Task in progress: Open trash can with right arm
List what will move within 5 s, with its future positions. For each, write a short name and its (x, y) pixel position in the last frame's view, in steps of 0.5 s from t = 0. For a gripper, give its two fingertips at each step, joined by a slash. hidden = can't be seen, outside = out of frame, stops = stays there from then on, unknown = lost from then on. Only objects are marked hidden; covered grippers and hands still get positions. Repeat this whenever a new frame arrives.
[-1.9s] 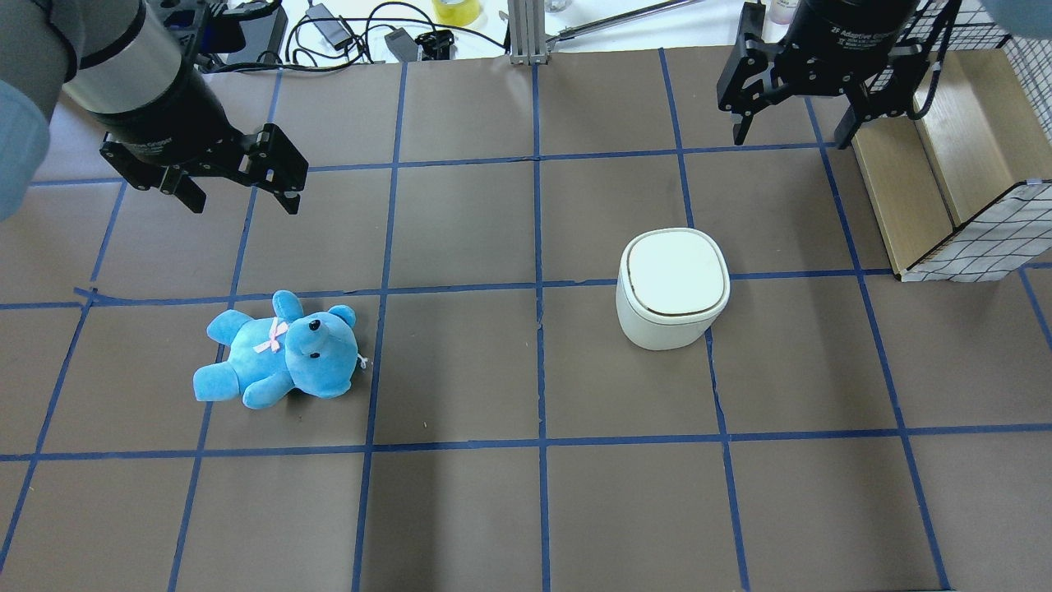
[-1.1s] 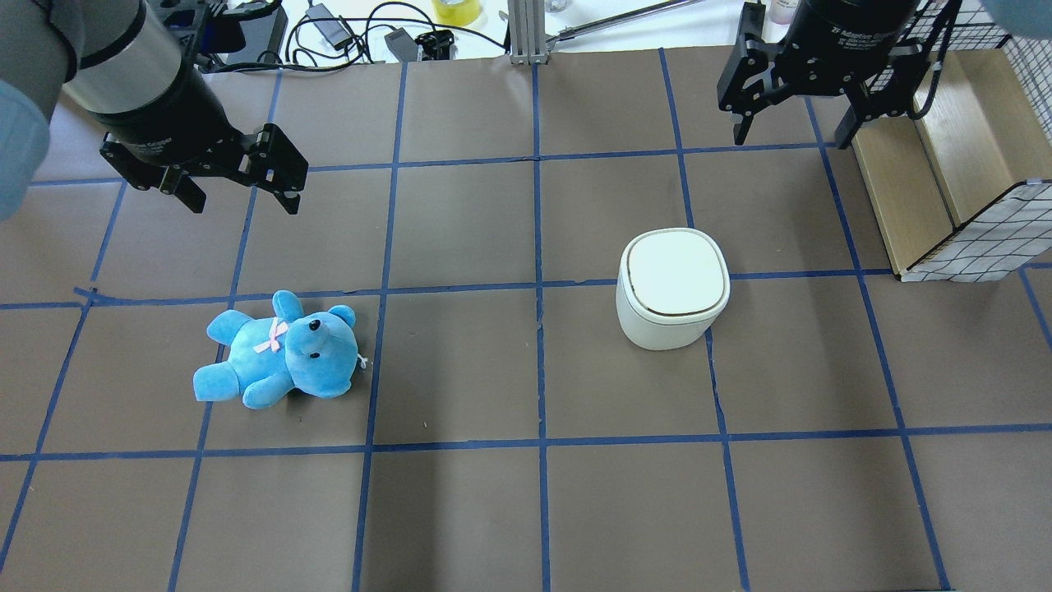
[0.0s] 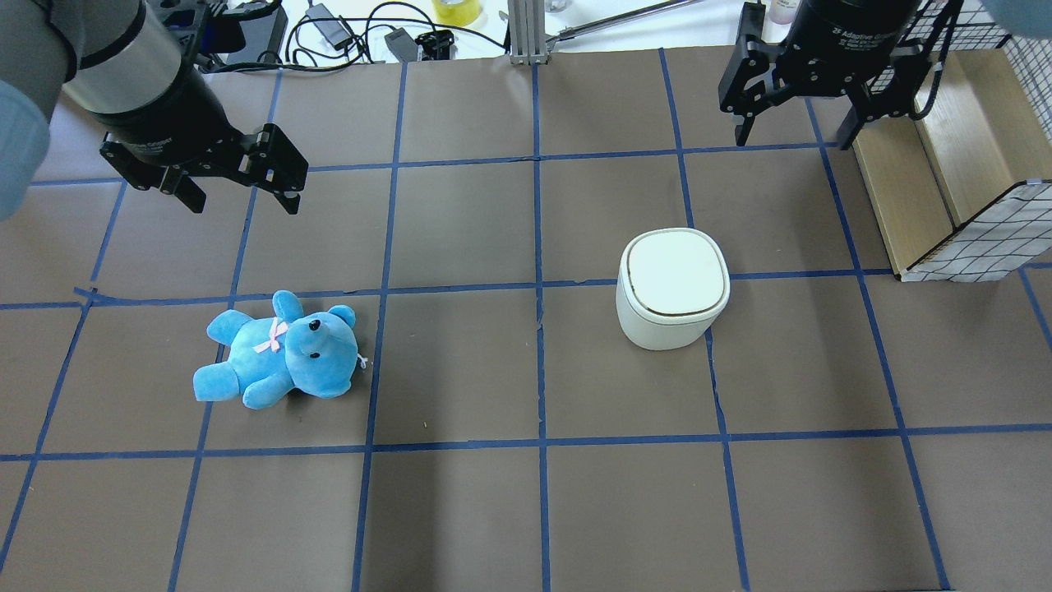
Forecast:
right gripper: (740, 143)/(842, 148) (738, 152)/(803, 157) (716, 176)/(733, 178) (700, 205)/(707, 205) (703, 229)/(710, 229) (697, 254)/(704, 255) (694, 272)/(701, 273) (698, 278)/(704, 278) stops

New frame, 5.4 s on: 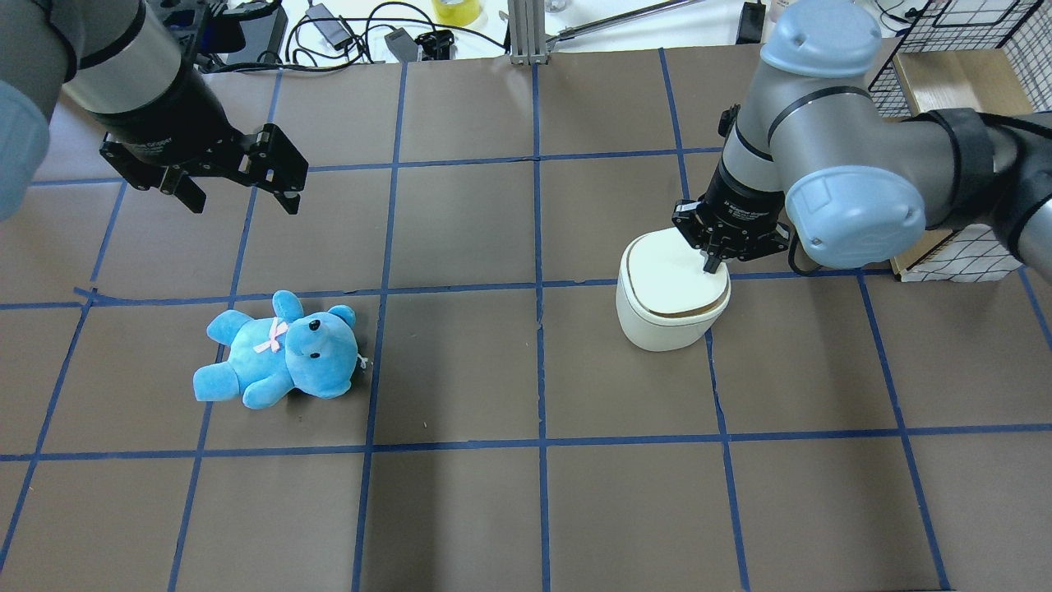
right gripper: (707, 271)/(713, 271) (722, 244)/(730, 246) (706, 209)/(765, 224) (702, 185)/(785, 195) (704, 166)/(799, 168) (729, 162)/(826, 163) (760, 152)/(863, 160) (728, 164)/(830, 170) (734, 164)/(835, 168) (743, 163)/(845, 166) (745, 163)/(847, 166)

